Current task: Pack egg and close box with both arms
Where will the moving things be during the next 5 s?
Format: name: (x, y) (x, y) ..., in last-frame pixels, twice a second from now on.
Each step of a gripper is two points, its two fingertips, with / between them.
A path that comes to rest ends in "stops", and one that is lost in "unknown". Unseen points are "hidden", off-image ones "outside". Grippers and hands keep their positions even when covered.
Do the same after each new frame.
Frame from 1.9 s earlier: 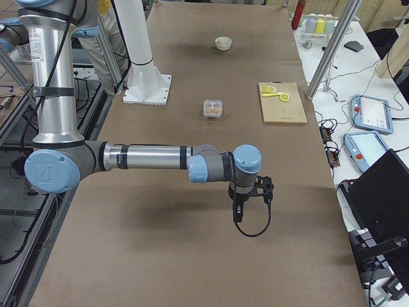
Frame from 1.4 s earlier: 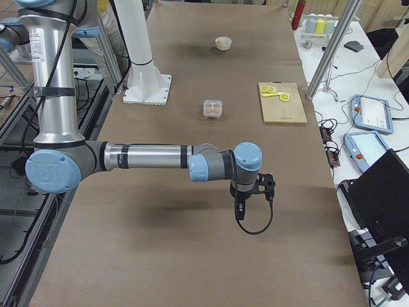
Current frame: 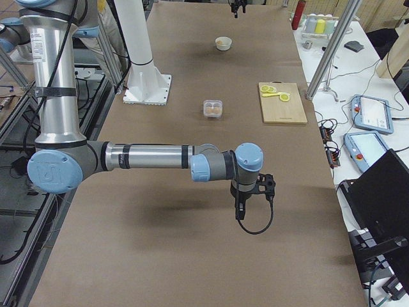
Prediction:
robot's left gripper: (243, 17)/(235, 22) (243, 21)/(235, 25) (241, 27)/(233, 31) (237, 35)/(228, 39) (232, 40)/(223, 43) (231, 42)/(223, 44) (229, 41)/(221, 43) (227, 41)/(219, 44) (225, 44)/(217, 46) stops
robot's right gripper: (238, 196)/(238, 217) (236, 195)/(236, 217) (236, 193)/(235, 215) (234, 194)/(233, 215) (232, 195)/(231, 216) (231, 198)/(230, 219) (231, 198)/(230, 219) (233, 197)/(232, 219) (234, 197)/(234, 218) stops

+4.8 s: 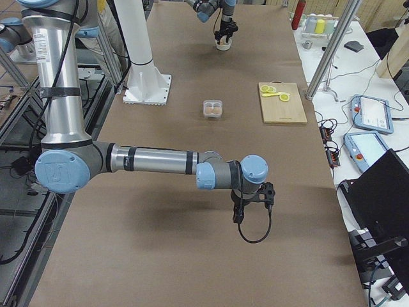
brown egg: (222, 44) (222, 43) (222, 43) (221, 42) (220, 42) (224, 43) (227, 47) (225, 60) (223, 73) (218, 82) (213, 91)
robot's left gripper: (226, 46)/(218, 48) (225, 46)/(218, 48) (224, 46)/(218, 48) (222, 47)/(218, 48) (221, 45)/(216, 46) (226, 46)/(221, 47) (226, 50)/(222, 51) (224, 63)/(220, 63) (221, 80)/(217, 81) (216, 91)/(213, 92) (210, 99)/(206, 100)

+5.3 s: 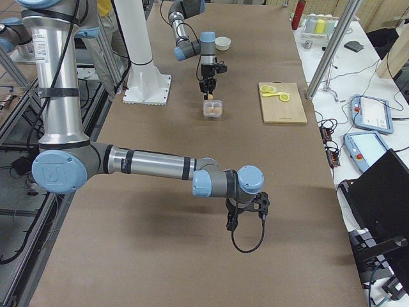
brown egg: (210, 97) (212, 99) (214, 100) (215, 102) (216, 104) stops
robot's left gripper: (210, 101)/(206, 102) (213, 103)/(208, 104) (215, 103)/(211, 105) (216, 104)/(212, 106) (217, 104)/(213, 106) (219, 99)/(211, 103) (225, 88)/(218, 90) (242, 66)/(236, 67) (251, 44)/(246, 45) (251, 27)/(245, 29) (248, 15)/(243, 18)
robot's right gripper: (231, 205)/(229, 226) (231, 206)/(229, 227) (232, 206)/(230, 227) (232, 205)/(230, 226) (232, 205)/(230, 226) (232, 205)/(230, 226) (231, 205)/(230, 226) (232, 205)/(230, 226) (232, 205)/(230, 226) (232, 204)/(230, 225) (234, 189)/(233, 210)

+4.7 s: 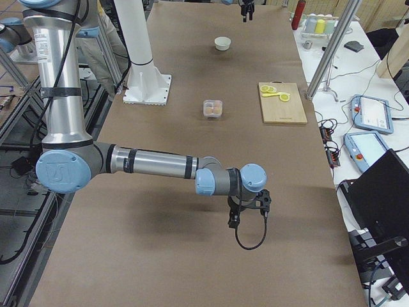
robot's left gripper: (249, 24)/(244, 26) (248, 10)/(242, 14) (243, 5)/(237, 9) (236, 3)/(231, 7) (235, 2)/(229, 6) (235, 1)/(230, 5) outside/(230, 3) outside/(230, 2) outside/(226, 1) stops
robot's right gripper: (232, 202)/(231, 223) (234, 182)/(233, 203) (231, 162)/(232, 176) (233, 140)/(233, 145) (232, 119)/(232, 120) (227, 114)/(227, 114) (220, 109)/(220, 109) (216, 107)/(216, 107) (219, 100)/(219, 100) (230, 103)/(231, 109) (243, 119)/(244, 136)

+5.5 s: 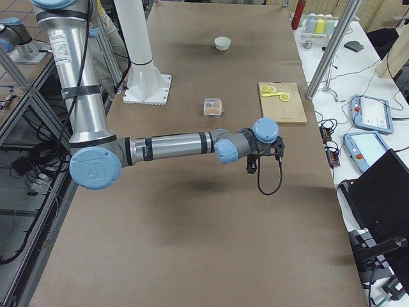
robot's right gripper: (248, 150)/(249, 169) (247, 179)/(247, 200) (243, 206)/(243, 228) (239, 223)/(239, 245) (239, 223)/(240, 246) (238, 221)/(238, 243) (228, 214)/(229, 236) (228, 202)/(227, 224) stops

